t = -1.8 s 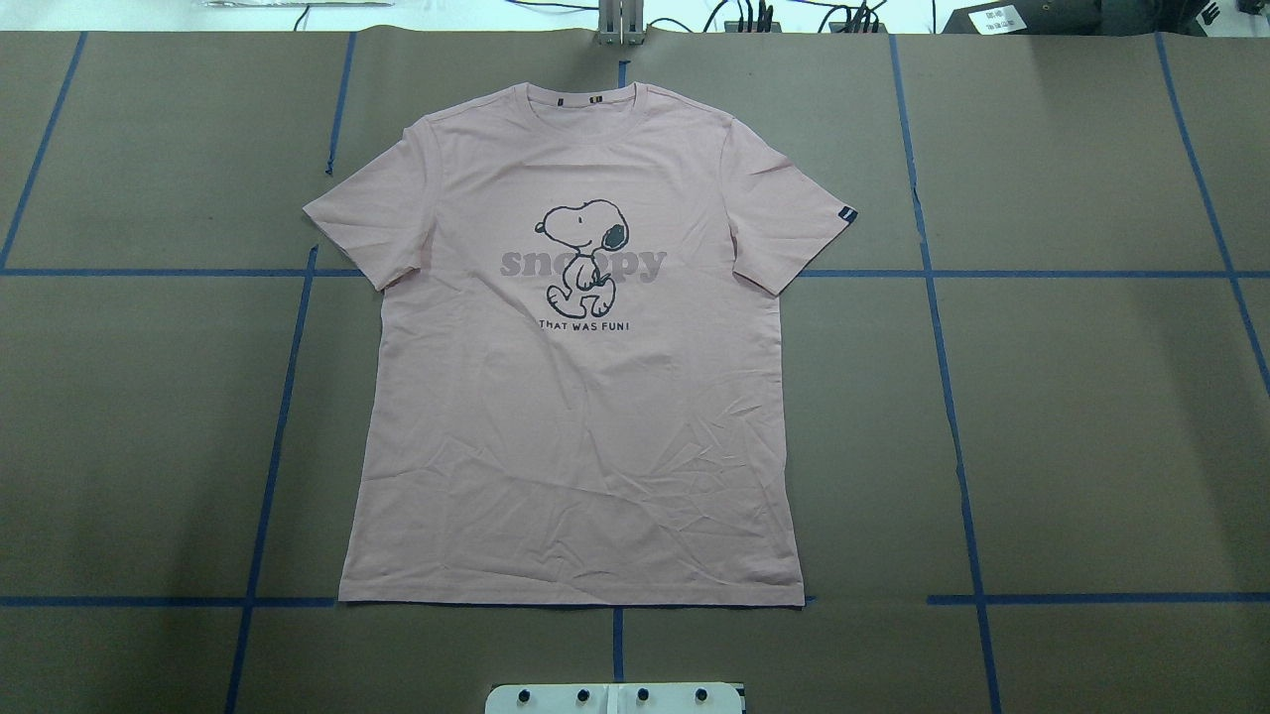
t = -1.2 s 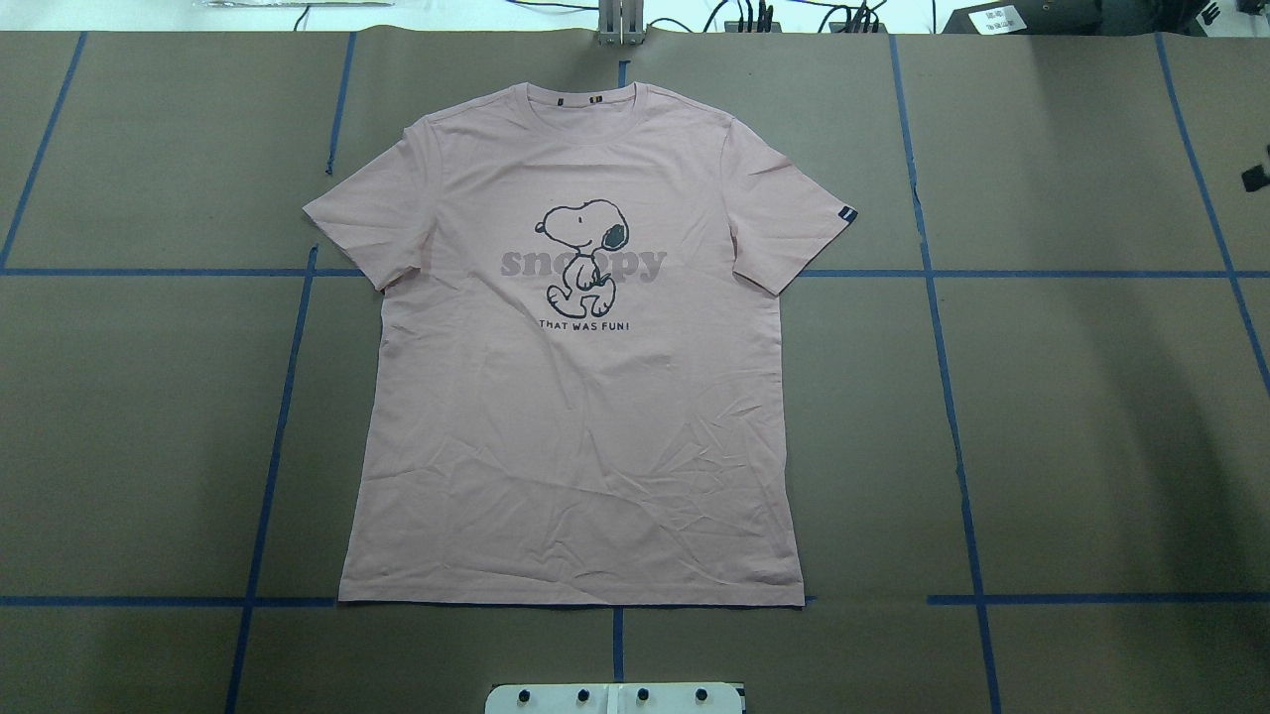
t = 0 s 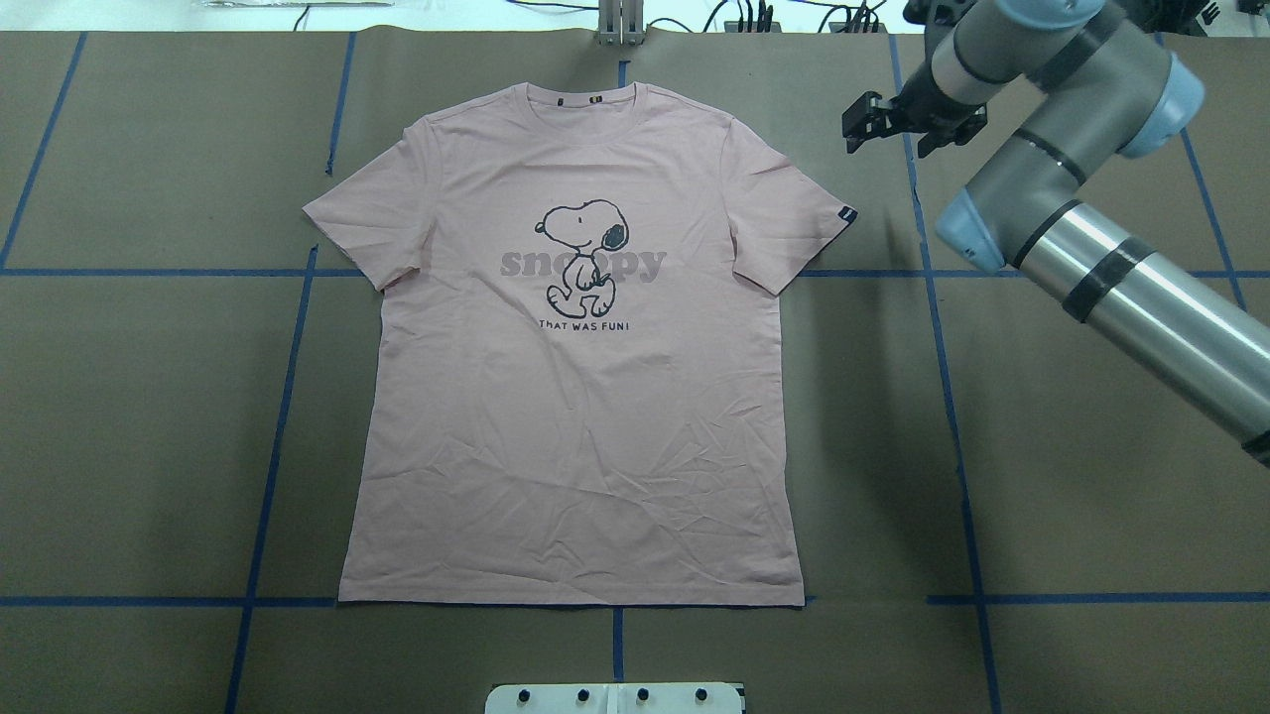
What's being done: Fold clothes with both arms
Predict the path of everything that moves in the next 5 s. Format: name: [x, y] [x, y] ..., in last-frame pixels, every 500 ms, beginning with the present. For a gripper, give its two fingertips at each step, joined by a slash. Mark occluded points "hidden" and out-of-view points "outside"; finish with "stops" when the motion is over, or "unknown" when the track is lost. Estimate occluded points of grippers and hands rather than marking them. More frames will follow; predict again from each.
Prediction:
robot's left gripper: outside outside outside outside outside outside outside outside outside [6, 117]/[81, 124] [174, 172]/[245, 172]
robot's right gripper: [854, 146]/[918, 150] [822, 205]/[884, 205] [826, 216]/[883, 216] [823, 215]/[870, 214] [831, 210]/[834, 210] [776, 174]/[777, 174] [697, 163]/[699, 163] [654, 168]/[656, 168] [636, 172]/[669, 168] [633, 206]/[704, 206] [755, 241]/[833, 243]

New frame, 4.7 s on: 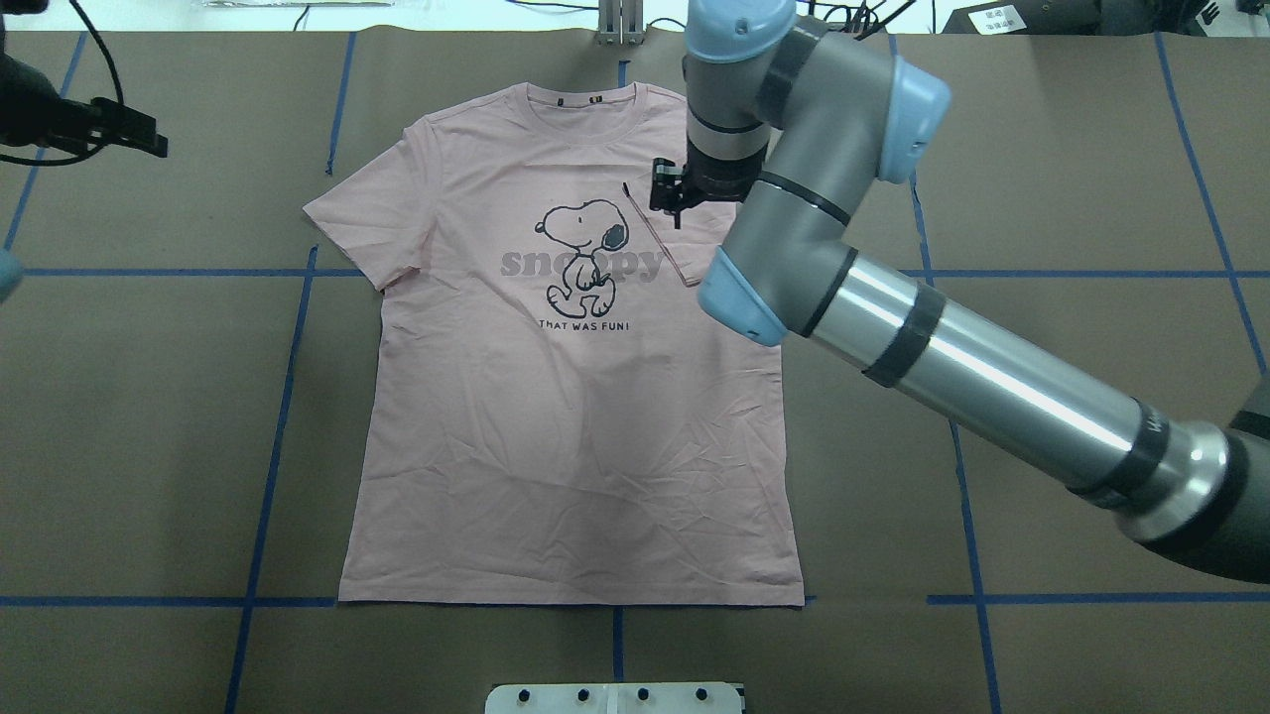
robot's left gripper: [95, 149]/[169, 151] [236, 190]/[302, 188] [286, 211]/[346, 210] [291, 214]/[346, 213] [304, 213]/[337, 213] [328, 208]/[328, 208] [392, 173]/[393, 173] [508, 170]/[508, 170] [518, 189]/[546, 181] [491, 222]/[558, 205] [413, 301]/[485, 291]
robot's right gripper: [683, 225]/[759, 227] [802, 241]/[882, 241] [830, 234]/[910, 232] [831, 233]/[911, 231] [830, 233]/[910, 232] [831, 234]/[911, 233] [831, 234]/[910, 233] [828, 232]/[909, 231] [827, 236]/[907, 235] [804, 280]/[883, 279] [767, 399]/[848, 407]

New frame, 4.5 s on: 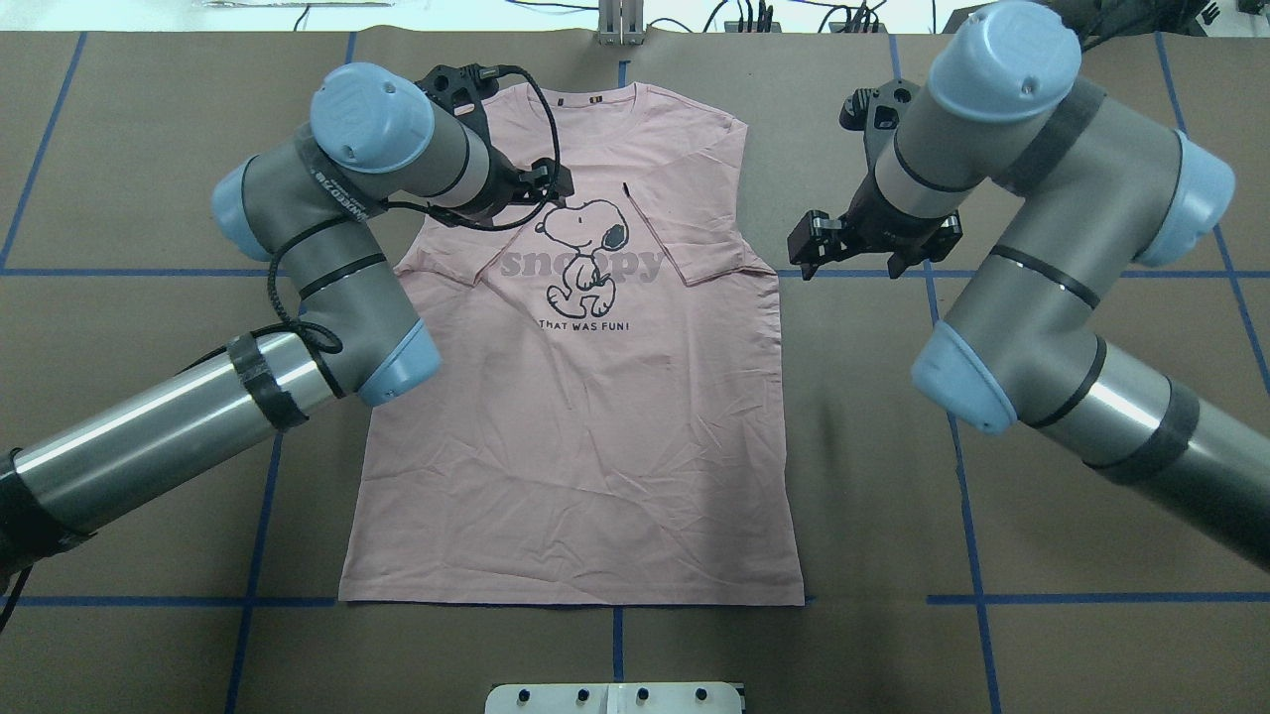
robot's left gripper: [493, 219]/[560, 202] [418, 297]/[490, 287] [314, 377]/[390, 372] [277, 393]/[354, 389] [278, 394]/[355, 390] [281, 393]/[357, 389] [281, 393]/[357, 390] [281, 394]/[358, 390] [257, 431]/[332, 421] [252, 528]/[329, 507] [328, 563]/[407, 538]
robot's right gripper: [806, 276]/[885, 274] [770, 393]/[850, 401] [734, 503]/[815, 514] [738, 577]/[818, 587] [750, 589]/[829, 598] [751, 592]/[826, 600] [765, 589]/[807, 594] [780, 589]/[782, 590] [772, 581]/[774, 581] [774, 569]/[776, 569] [775, 565]/[777, 565]

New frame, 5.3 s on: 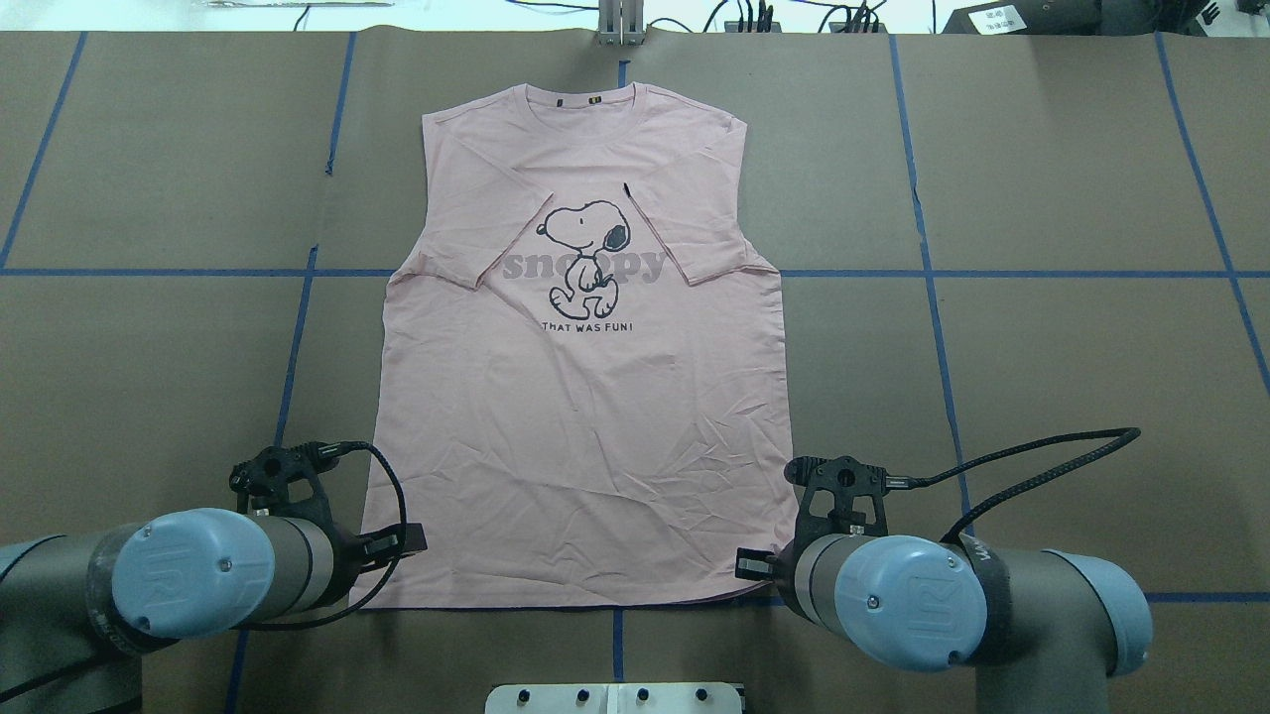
pink Snoopy T-shirt: [581, 357] [581, 357] [581, 357] [581, 357] [582, 357] [583, 357] [586, 382] [584, 432] [585, 458] [585, 422] [585, 370]
robot's left gripper: [331, 572]/[410, 546] [330, 592]/[408, 567] [331, 594]/[404, 571] [346, 591]/[399, 574] [371, 585]/[382, 581] [381, 583]/[383, 582] [382, 615]/[385, 614] [356, 709]/[358, 708] outside [357, 600]/[359, 600] [359, 447]/[361, 447]
robot's right gripper: [776, 564]/[778, 564] [775, 564]/[777, 564] [775, 564]/[777, 564] [776, 560]/[778, 561] [777, 558]/[779, 558] [782, 554]/[784, 554] [811, 584]/[813, 584] [839, 682]/[841, 682] [857, 689]/[859, 689] [814, 536]/[816, 536] [784, 349]/[786, 349]

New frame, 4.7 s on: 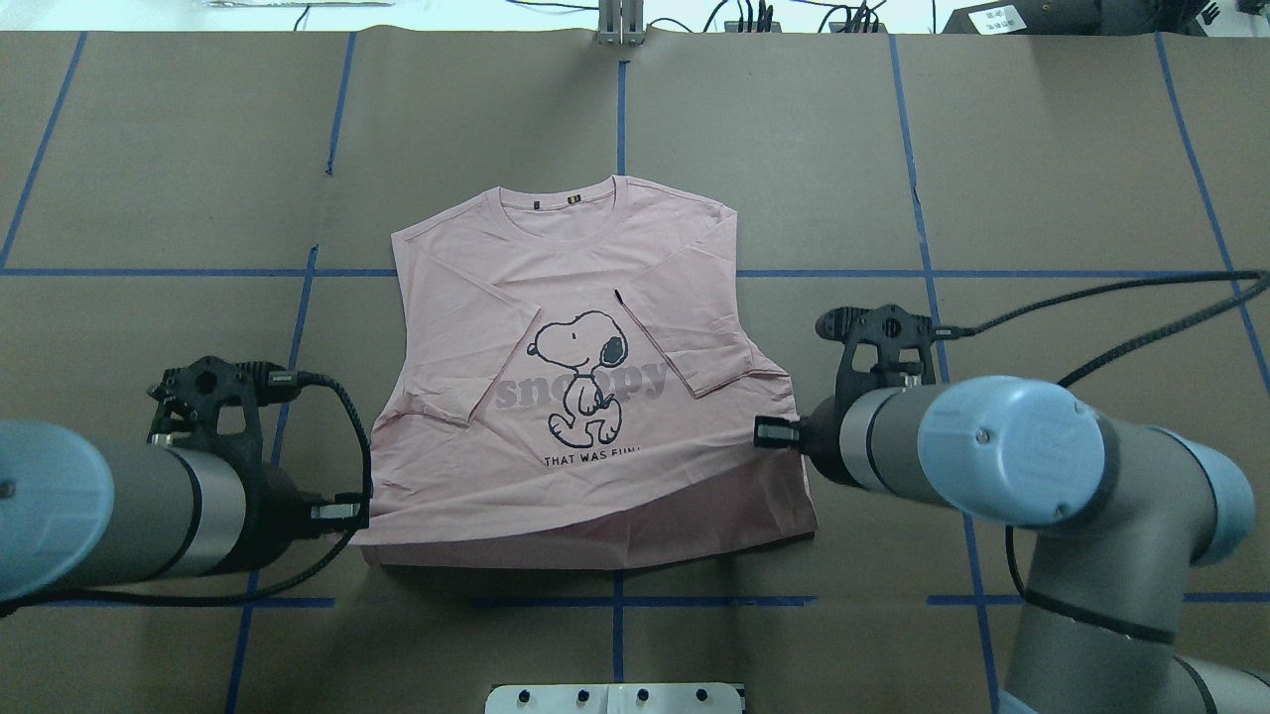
pink Snoopy T-shirt: [585, 383] [584, 356] [577, 338] [571, 329] [569, 322] stops
robot's left gripper: [347, 522]/[349, 522] [373, 375]/[375, 375] [371, 288]/[373, 287] [365, 273]/[366, 273] [355, 262]/[357, 262] [355, 238]/[357, 237] [362, 233]/[364, 233] [335, 234]/[393, 224] [343, 237]/[413, 221] [350, 236]/[423, 214] [353, 236]/[427, 212]
robot's right gripper: [786, 441]/[788, 441] [771, 279]/[773, 280] [747, 232]/[748, 232] [733, 215]/[734, 215] [730, 190]/[732, 190] [730, 183]/[732, 183] [721, 184]/[732, 183] [693, 189]/[754, 183] [702, 259]/[772, 257] [715, 329]/[786, 333] [719, 351]/[790, 355]

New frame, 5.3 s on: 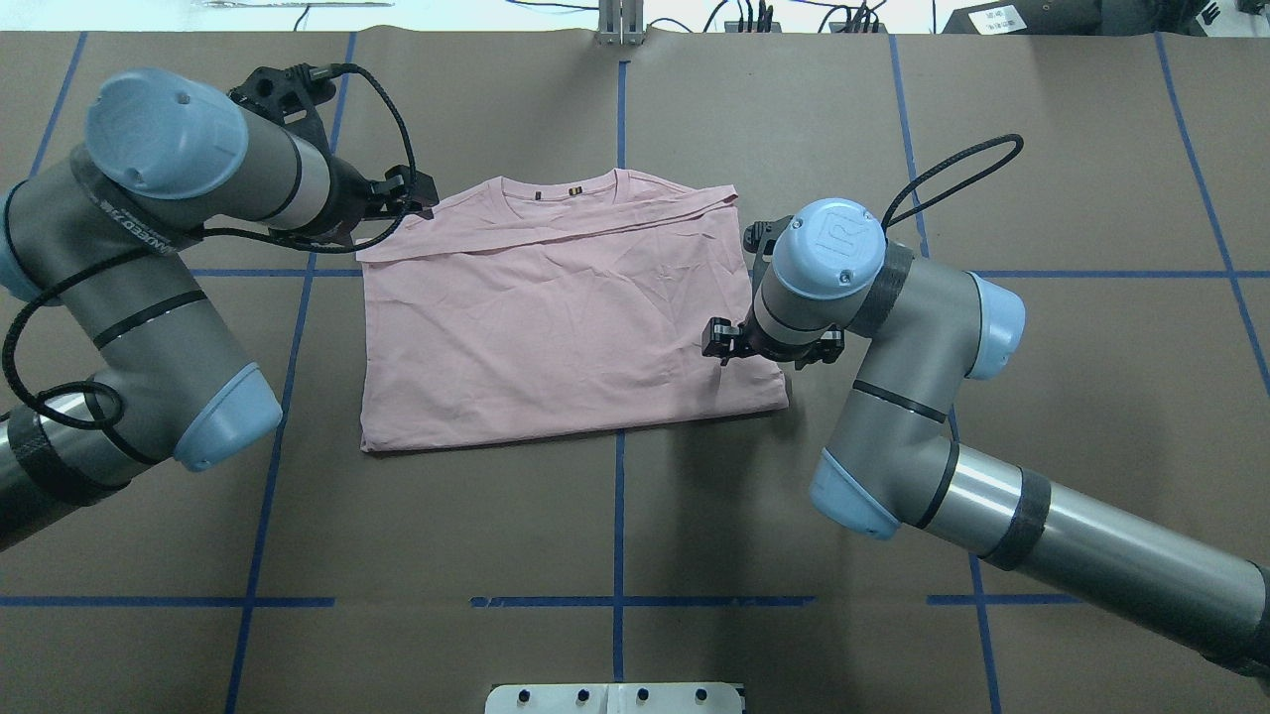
pink Snoopy T-shirt: [568, 315] [568, 315] [568, 315] [569, 321] [599, 346] [650, 397] [690, 484] stops
robot's left gripper: [354, 236]/[428, 212] [355, 236]/[428, 212] [354, 236]/[428, 213] [355, 237]/[428, 213] [355, 237]/[429, 213] [358, 236]/[432, 213] [368, 249]/[442, 225] [408, 371]/[481, 336] [434, 499]/[502, 456] [434, 506]/[500, 464] [432, 504]/[493, 465]
robot's right gripper: [723, 358]/[793, 362] [741, 371]/[784, 374] [764, 378]/[769, 378] [773, 390]/[773, 390] [817, 460]/[817, 460] [849, 620]/[849, 620] [827, 690]/[861, 691] [760, 550]/[845, 562] [763, 478]/[847, 495] [757, 462]/[841, 480] [757, 459]/[841, 478]

